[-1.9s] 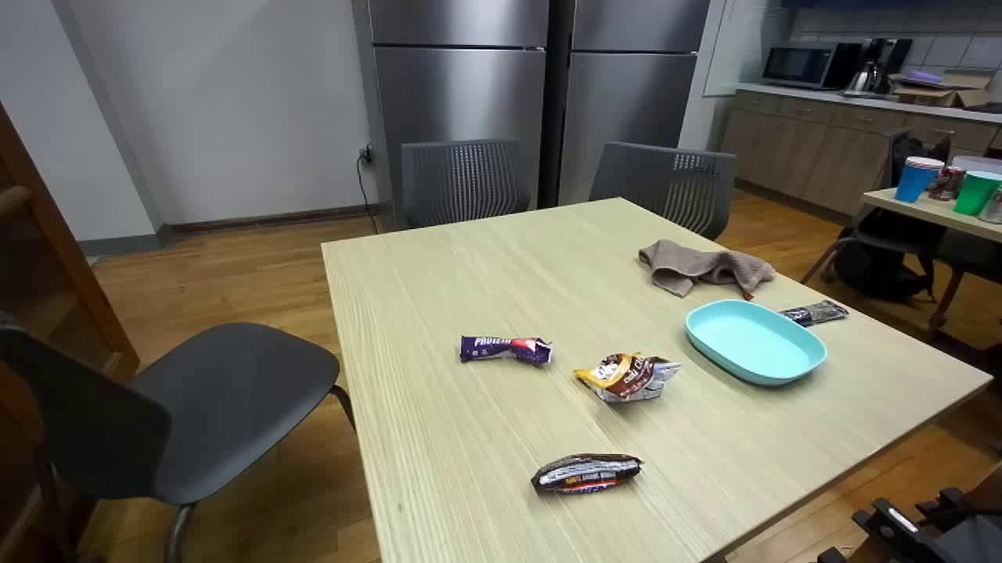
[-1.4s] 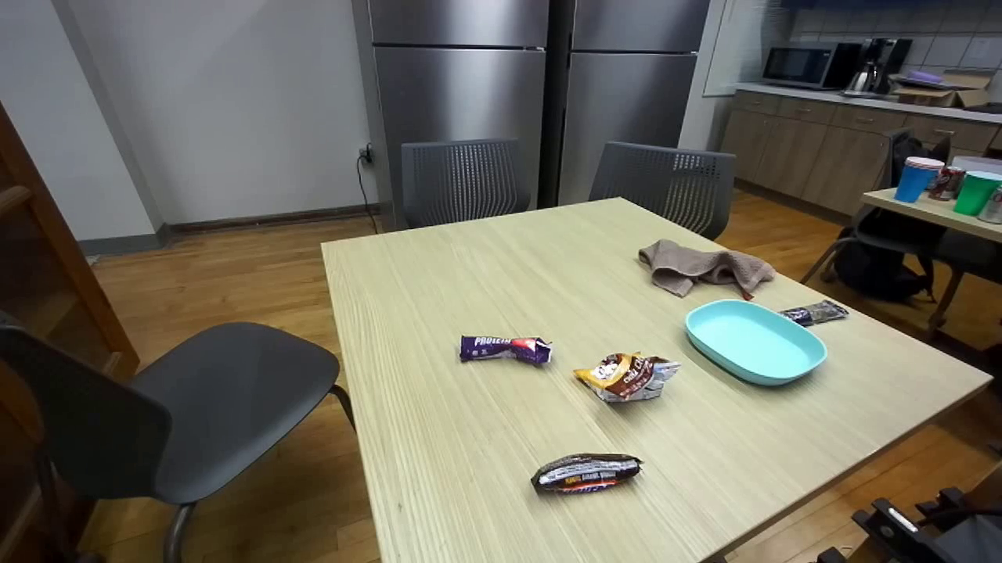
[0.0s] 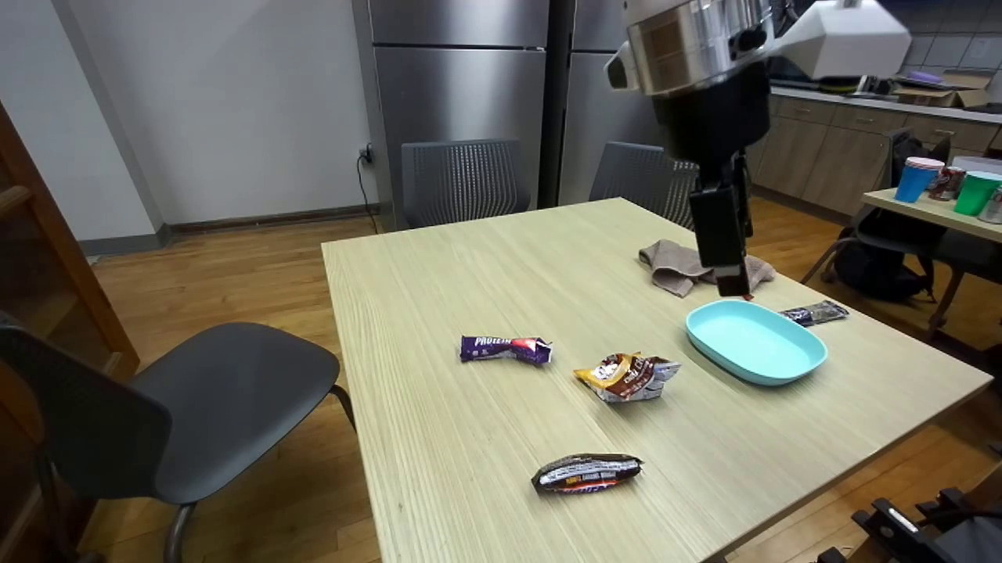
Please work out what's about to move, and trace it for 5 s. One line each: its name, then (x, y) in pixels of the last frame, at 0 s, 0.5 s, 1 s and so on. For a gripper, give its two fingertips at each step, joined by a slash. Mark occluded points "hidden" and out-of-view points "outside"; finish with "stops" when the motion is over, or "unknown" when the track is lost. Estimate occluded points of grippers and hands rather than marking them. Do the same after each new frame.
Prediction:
dark brown candy bar: (586, 472) (586, 472) (586, 472) (586, 472) (586, 472) (586, 472) (586, 473) (586, 474) (587, 475) (583, 448) (578, 417)
gripper: (734, 237)/(735, 289) (718, 251)/(719, 303) (716, 253)/(718, 306) (651, 302)/(666, 364) (599, 360)/(624, 428) (603, 409)/(630, 479) (597, 431)/(623, 500) (589, 437)/(614, 505) (595, 456)/(610, 496) (597, 468)/(600, 477) (584, 426)/(586, 434)

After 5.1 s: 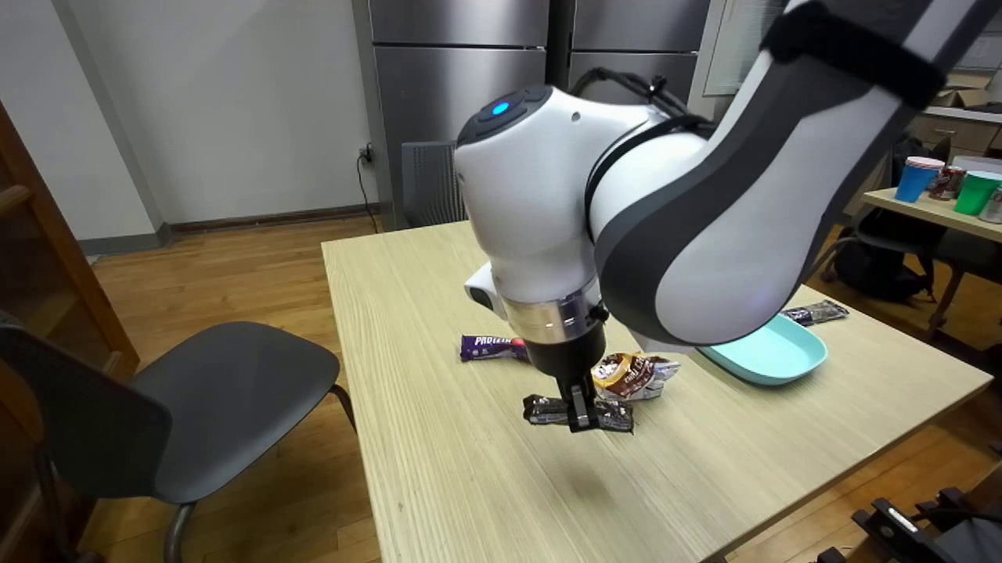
dark brown candy bar: (578, 413) (619, 356) (685, 337) (755, 333) (787, 320) (773, 308) (750, 313) (741, 333) (736, 349) stops
gripper: (584, 415)/(586, 424) (621, 359)/(621, 366) (686, 341)/(683, 347) (760, 340)/(755, 345) (793, 326)/(788, 330) (777, 313)/(771, 315) (751, 323)/(745, 325) (747, 345)/(741, 347) (758, 332)/(727, 343) (734, 289)/(692, 313) (703, 260)/(664, 289)

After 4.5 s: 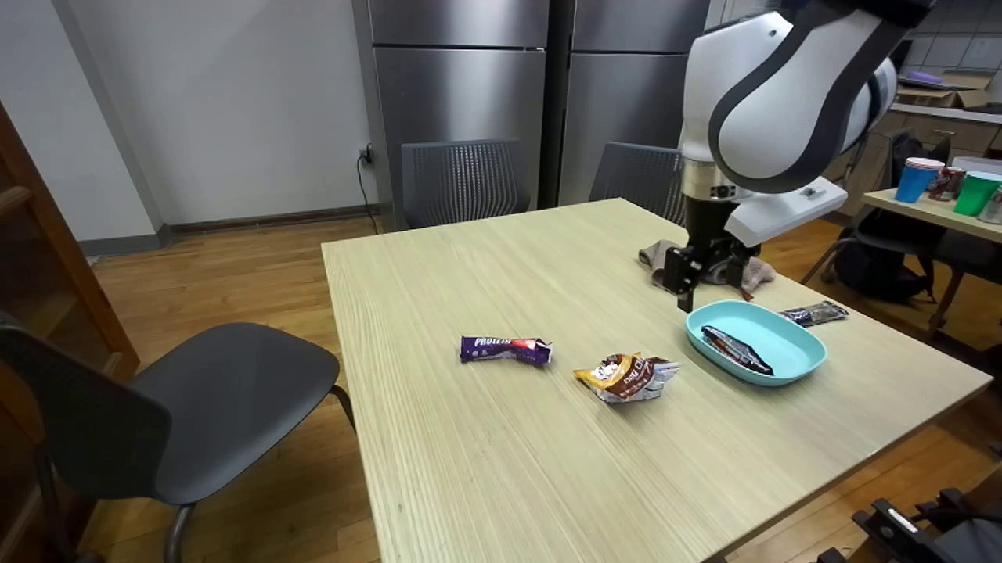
gripper: (730, 285)/(688, 309) (703, 260)/(664, 289) (703, 260)/(664, 289) (689, 261)/(653, 292) (615, 275)/(586, 308) (570, 295)/(550, 333) (546, 311)/(532, 351) (531, 322)/(520, 363) (524, 327)/(514, 368) (521, 338)/(514, 368) (519, 346)/(517, 357)

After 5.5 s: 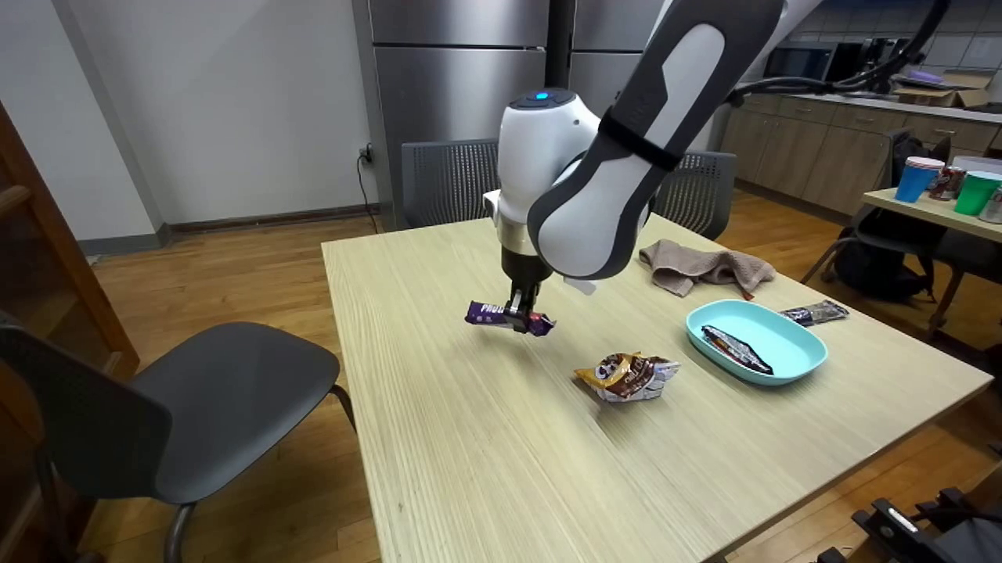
purple protein bar: (510, 319) (554, 300) (624, 292) (696, 293) (734, 295) (756, 304) (767, 318) (775, 330) (770, 330) (766, 342) (766, 342)
gripper: (523, 321)/(520, 331) (559, 305)/(553, 313) (642, 299)/(635, 306) (717, 304)/(708, 310) (757, 309)/(747, 313) (774, 315)/(763, 319) (787, 334)/(777, 339) (792, 342)/(782, 346) (787, 340)/(776, 345) (790, 323)/(756, 338) (816, 303)/(766, 315)

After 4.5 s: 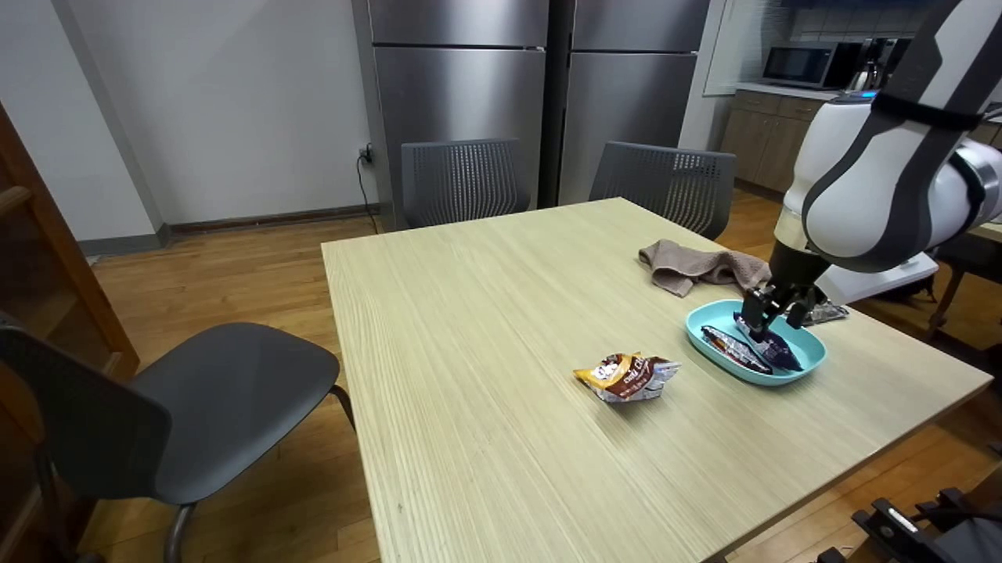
black and silver snack bar: (813, 314) (813, 314) (813, 314) (813, 314) (813, 314) (813, 314) (812, 314) (810, 314) (800, 306) (797, 301) (800, 298)
gripper: (789, 325)/(757, 339) (814, 304)/(765, 317) (846, 296)/(787, 296) (846, 295)/(786, 294) (833, 297)/(773, 287) (837, 311)/(779, 292) (830, 327)/(778, 304) (820, 331)/(775, 311) (800, 322)/(784, 314) (800, 321)/(784, 314) (814, 308)/(796, 302)

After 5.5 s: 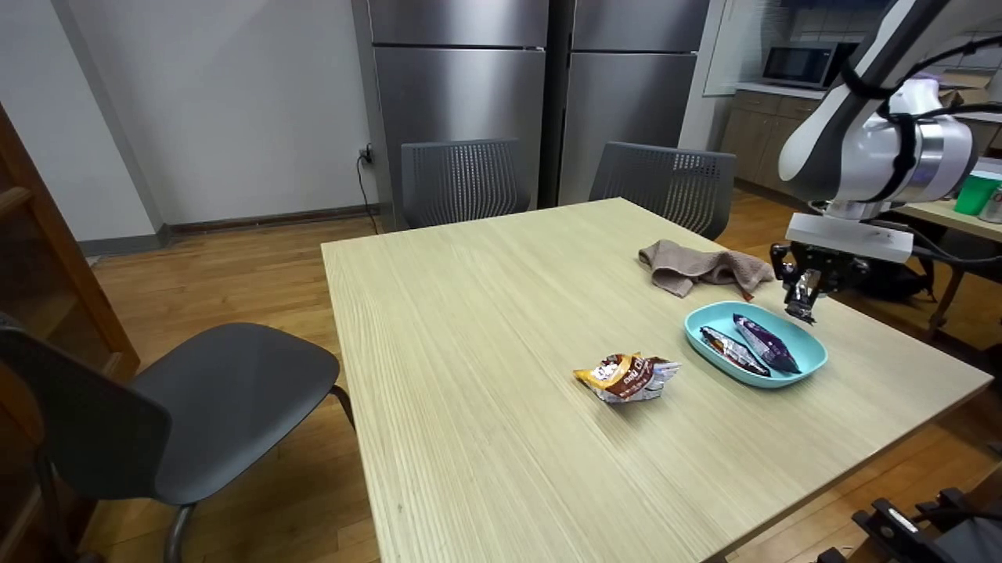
black and silver snack bar: (803, 294) (794, 309) (784, 325) (781, 334) stops
gripper: (807, 306)/(788, 302) (786, 320)/(768, 318) (788, 331)/(770, 331) (792, 343)/(774, 344) (805, 333)/(766, 336) (820, 320)/(763, 323) (826, 291)/(768, 289) (819, 269)/(763, 263) (819, 269)/(762, 263) (813, 271)/(758, 265) (801, 269)/(749, 264)

